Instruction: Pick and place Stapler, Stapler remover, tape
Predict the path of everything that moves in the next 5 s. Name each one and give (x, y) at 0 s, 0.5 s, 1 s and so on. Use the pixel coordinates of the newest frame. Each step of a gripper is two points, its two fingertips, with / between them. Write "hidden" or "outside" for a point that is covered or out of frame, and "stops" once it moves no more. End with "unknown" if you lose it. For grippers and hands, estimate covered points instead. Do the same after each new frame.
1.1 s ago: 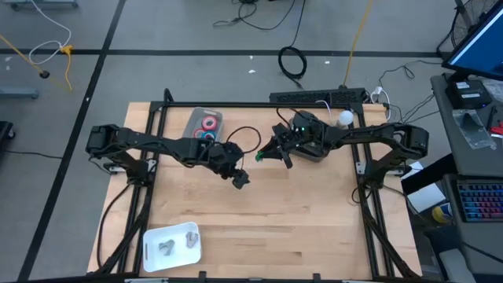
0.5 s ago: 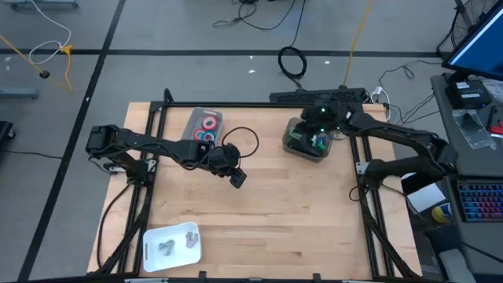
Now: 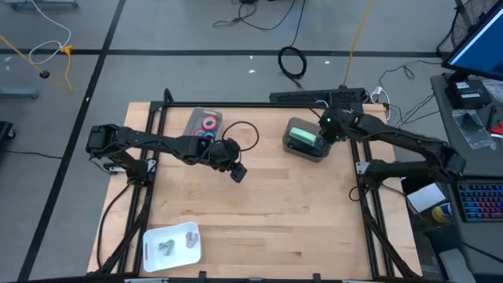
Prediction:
robot's left gripper: (236, 164)/(244, 171) (237, 163)/(245, 170) (238, 163)/(246, 170) (244, 161)/(252, 168) (249, 161)/(255, 169) (228, 152)/(233, 161) (208, 157)/(209, 166) (199, 158)/(199, 168) stops
robot's right gripper: (324, 134)/(326, 132) (321, 136)/(323, 133) (318, 137)/(321, 135) (316, 136)/(321, 132) (316, 129)/(321, 125) (320, 126)/(325, 122) (329, 128)/(334, 124) (330, 135)/(334, 131) (324, 132)/(327, 129) (318, 140)/(321, 136) (318, 140)/(321, 137)

